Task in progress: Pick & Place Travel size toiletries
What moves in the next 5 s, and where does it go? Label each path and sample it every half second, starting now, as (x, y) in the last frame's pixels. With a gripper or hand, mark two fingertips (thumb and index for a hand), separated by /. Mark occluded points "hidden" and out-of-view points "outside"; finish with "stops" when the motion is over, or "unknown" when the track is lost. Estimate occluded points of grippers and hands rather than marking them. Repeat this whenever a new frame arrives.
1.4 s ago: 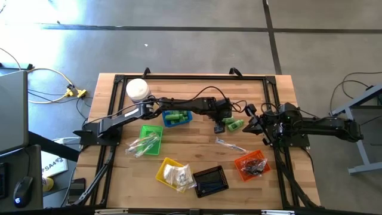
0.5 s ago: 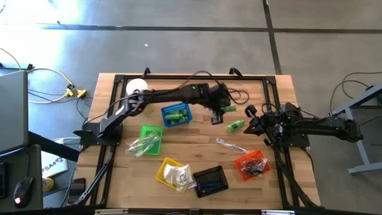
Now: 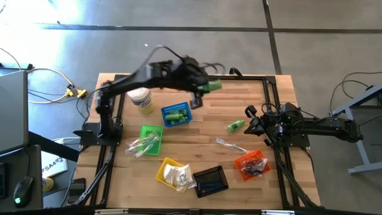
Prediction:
small green bottle: (211, 87) (186, 89) (161, 91) (156, 99) (166, 105) (176, 111) (178, 113) (176, 111) stops
robot's left gripper: (208, 85)/(209, 92) (173, 63)/(175, 71) (148, 76)/(151, 82) (155, 100)/(157, 105) (165, 104)/(167, 109) (172, 112)/(174, 117) (175, 114)/(177, 119) (174, 110)/(177, 120) (168, 103)/(172, 115) (148, 106)/(148, 106) (143, 110)/(143, 110)
robot's right gripper: (244, 133)/(244, 133) (244, 133)/(244, 133) (244, 131)/(244, 131) (243, 131)/(243, 131) (242, 130)/(242, 130) (242, 130)/(242, 130) (241, 130)/(241, 130) (241, 130)/(241, 130) (241, 131)/(241, 131) (240, 129)/(240, 129) (237, 123)/(237, 123)

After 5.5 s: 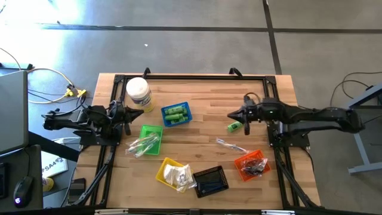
toothbrush in clear wrapper: (232, 146) (232, 146) (232, 146) (232, 146) (225, 143) (201, 135) (171, 132) (147, 135) (146, 139) stops
robot's right gripper: (227, 116)/(227, 116) (227, 136)/(227, 135) (227, 146)/(229, 138) (225, 148)/(226, 141) (219, 142)/(219, 142) (197, 137)/(196, 136) (169, 131)/(169, 130) (143, 136)/(143, 135) (143, 139)/(143, 138) (144, 142)/(144, 141) (146, 145)/(144, 140)

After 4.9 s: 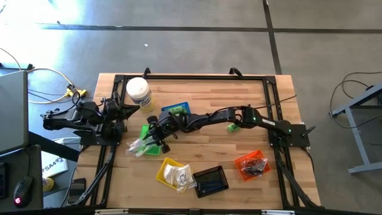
small green bottle: (236, 125) (236, 125) (236, 125) (236, 125) (236, 125) (236, 125) (236, 125) (236, 125) (235, 125) (224, 122) (205, 116)
robot's right gripper: (146, 145)/(144, 140) (147, 141)/(144, 136) (170, 119)/(170, 119) (208, 109)/(208, 109) (219, 114)/(219, 114) (221, 119)/(221, 119) (236, 123)/(236, 115) (238, 128)/(236, 120) (236, 130)/(234, 123) (225, 129)/(224, 124) (202, 119)/(202, 114)

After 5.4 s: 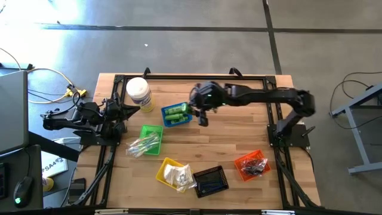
small green bottle: (189, 109) (177, 109) (176, 113) stops
robot's left gripper: (140, 107)/(140, 107) (140, 107)/(140, 107) (140, 107)/(140, 107) (140, 107)/(140, 107) (140, 107)/(140, 107) (140, 107)/(140, 107) (140, 106)/(140, 106) (139, 103)/(139, 103) (138, 105)/(138, 105) (143, 109)/(143, 109) (147, 114)/(147, 114)
robot's right gripper: (188, 113)/(188, 107) (176, 111)/(176, 104) (178, 115)/(178, 110) (179, 120)/(178, 112) (178, 124)/(174, 118) (200, 112)/(200, 112) (231, 105)/(231, 105) (233, 112)/(233, 112) (240, 109)/(240, 109) stops

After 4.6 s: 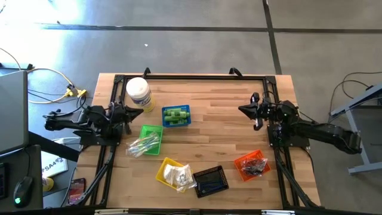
human hand: outside outside outside outside outside outside outside (9, 190)/(23, 192) (13, 186)/(27, 189) (18, 182)/(32, 185) (19, 182)/(33, 185)
robot's left gripper: (144, 110)/(144, 110) (147, 115)/(147, 115) (148, 119)/(148, 119) (148, 120)/(148, 120) (150, 123)/(150, 123) (150, 124)/(150, 124) stops
robot's right gripper: (238, 108)/(238, 108) (238, 110)/(238, 110) (237, 112)/(237, 112) (236, 114)/(236, 114) (233, 117)/(233, 117) (232, 120)/(232, 120) (231, 124)/(231, 124) (231, 128)/(231, 127) stops

